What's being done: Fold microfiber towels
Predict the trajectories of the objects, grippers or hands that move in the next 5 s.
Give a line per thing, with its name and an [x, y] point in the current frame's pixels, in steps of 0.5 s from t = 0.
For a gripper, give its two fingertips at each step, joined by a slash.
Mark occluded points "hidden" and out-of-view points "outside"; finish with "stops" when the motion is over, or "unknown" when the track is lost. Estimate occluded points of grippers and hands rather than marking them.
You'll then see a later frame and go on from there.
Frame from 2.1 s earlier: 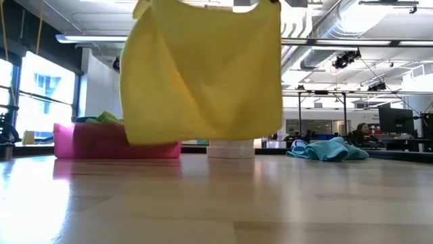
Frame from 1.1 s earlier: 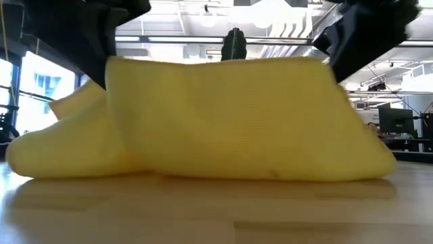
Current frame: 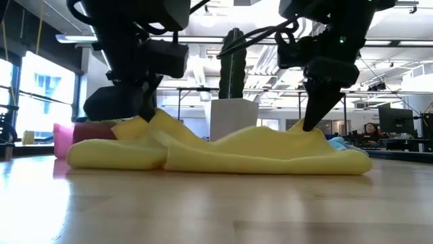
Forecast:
yellow microfiber towel: [218, 150] [219, 155] [219, 158] [219, 160] [219, 160] [218, 160] [217, 161] [216, 161] [204, 163] [211, 164] [218, 164]
robot's left gripper: [152, 122]/[152, 122] [156, 131]/[156, 131] [147, 130]/[143, 137] [133, 123]/[120, 130] [138, 143]/[125, 150] [103, 162]/[83, 169] [27, 165]/outside [131, 138]/[118, 148] [76, 165]/[62, 170] [79, 148]/[67, 151] [117, 154]/[109, 159]
robot's right gripper: [306, 131]/[306, 131] [308, 132]/[308, 132] [316, 131]/[316, 130] [313, 155]/[311, 153] [321, 175]/[318, 170] [325, 176]/[322, 172] [338, 178]/[333, 173] [339, 179]/[334, 173] [339, 179]/[333, 173] [333, 155]/[328, 151] [357, 147]/[357, 145]

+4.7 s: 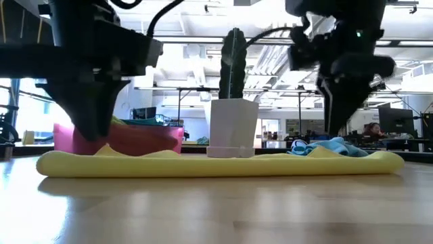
yellow microfiber towel: [218, 164] [218, 164] [222, 164] [229, 164] [235, 165] [256, 156] [277, 146] [271, 143] [241, 157] [241, 161] [241, 161]
robot's left gripper: [97, 134]/[87, 138] [105, 167]/[96, 172] [82, 180]/[72, 184] [96, 177]/[89, 182] [109, 135]/[98, 138] [87, 113]/[75, 116] [39, 108]/[20, 112] [5, 91]/outside outside [21, 82]/outside [98, 117]/[78, 122]
robot's right gripper: [331, 136]/[328, 134] [354, 152]/[357, 153] [343, 163]/[358, 171] [347, 169]/[352, 172] [362, 166]/[362, 166] [386, 116]/[387, 116] [328, 106]/[330, 106] [230, 93]/[233, 94] [169, 110]/[181, 115] [245, 70]/[244, 75] [314, 98]/[310, 93]

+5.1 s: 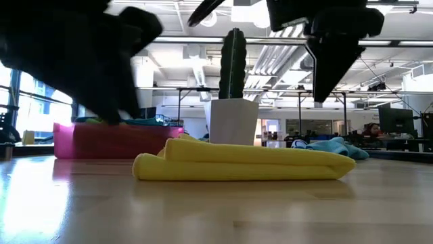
yellow microfiber towel: [241, 161] [241, 161] [241, 161] [238, 159] [203, 154] [191, 155] [186, 158] [181, 161] stops
robot's left gripper: [130, 114]/[113, 120] [197, 118]/[191, 118] [195, 146]/[183, 154] [182, 149]/[181, 149] [147, 107]/[147, 108] [104, 130]/[99, 130] [112, 113]/[108, 116] [99, 93]/[104, 86] [122, 123]/[132, 110] [118, 154]/[132, 141] [121, 161]/[137, 146]
robot's right gripper: [320, 102]/[318, 98] [342, 118]/[340, 120] [348, 115]/[344, 119] [347, 115]/[343, 119] [348, 115]/[343, 119] [350, 116]/[345, 120] [384, 112]/[374, 113] [374, 110]/[371, 110] [363, 103]/[360, 111] [367, 109]/[361, 116] [368, 115]/[362, 120]

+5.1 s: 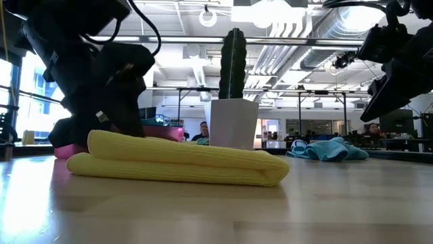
yellow microfiber towel: [180, 161] [182, 162] [185, 162] [195, 154] [213, 125] [180, 116] [144, 106] [118, 110] [115, 115] stops
robot's left gripper: [120, 165]/[140, 149] [117, 153]/[138, 140] [138, 171]/[157, 162] [168, 151]/[169, 150] [198, 100]/[199, 100] [165, 97]/[165, 97] [126, 90]/[127, 90] [103, 101]/[104, 101] [97, 93]/[107, 98] [145, 80]/[153, 79] [177, 41]/[183, 33]

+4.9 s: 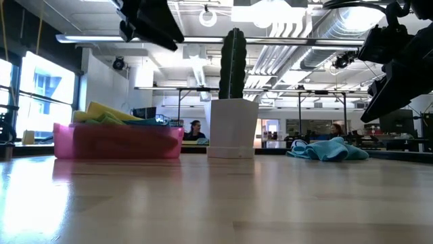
blue microfiber towel: [328, 150] [328, 150] [328, 150] [327, 149] [323, 147] [318, 144] [304, 136] [250, 106] [260, 102] [277, 104] [278, 105]
robot's left gripper: [175, 49]/[181, 42] [173, 27]/[177, 15] [173, 26]/[177, 14] [173, 29]/[178, 18] [173, 29]/[178, 18] [173, 29]/[177, 19] [174, 24]/[173, 15] outside [224, 36]/[224, 24] [219, 75]/[214, 66] [238, 78]/[245, 74]
robot's right gripper: [368, 115]/[363, 121] [331, 81]/[330, 89] [313, 114]/[320, 119] [318, 143]/[325, 143] [331, 167]/[338, 165] [331, 163]/[332, 163] [284, 83]/[284, 83] outside outside outside outside

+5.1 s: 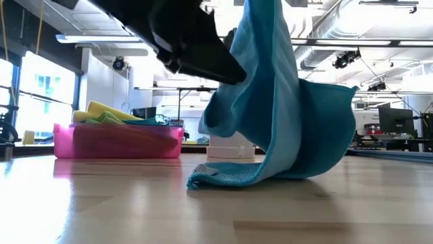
blue microfiber towel: [277, 105] [276, 106] [280, 107] [274, 104] [244, 87] [232, 81] [226, 74] [227, 75] [229, 100] [230, 136] [233, 153]
robot's left gripper: [237, 78]/[244, 75] [231, 102]/[240, 103] [231, 114]/[236, 116] [216, 80]/[216, 80] outside outside outside outside outside [156, 79]/[156, 79] [165, 123]/[165, 123]
robot's right gripper: outside outside outside outside outside outside outside outside [377, 27]/[377, 27] [315, 89]/[315, 89] [297, 128]/[297, 128]

